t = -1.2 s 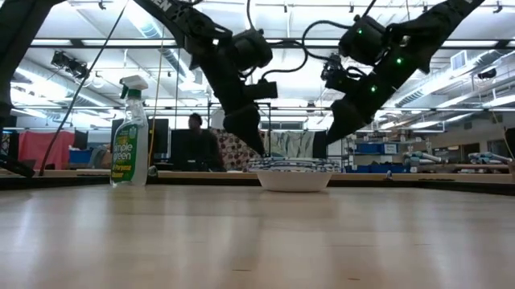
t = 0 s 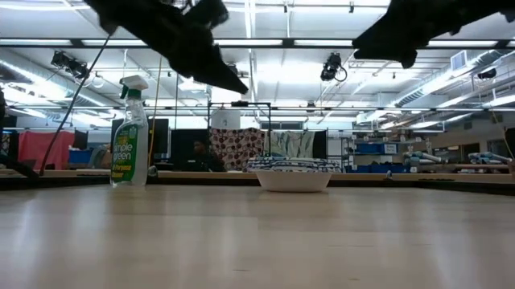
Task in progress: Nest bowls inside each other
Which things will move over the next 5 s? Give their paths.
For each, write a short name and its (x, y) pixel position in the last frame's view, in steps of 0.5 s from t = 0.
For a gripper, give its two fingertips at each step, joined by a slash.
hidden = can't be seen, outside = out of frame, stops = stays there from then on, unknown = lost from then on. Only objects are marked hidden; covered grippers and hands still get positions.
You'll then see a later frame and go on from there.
robot's left gripper: (247, 94)/(248, 95) (199, 68)/(197, 66) (148, 62)/(141, 57) (130, 45)/(121, 39) (85, 12)/(74, 7) outside outside stops
robot's right gripper: (351, 48)/(353, 57) (374, 25)/(375, 35) (392, 18)/(389, 30) (406, 18)/(401, 31) (401, 39)/(401, 50) stops

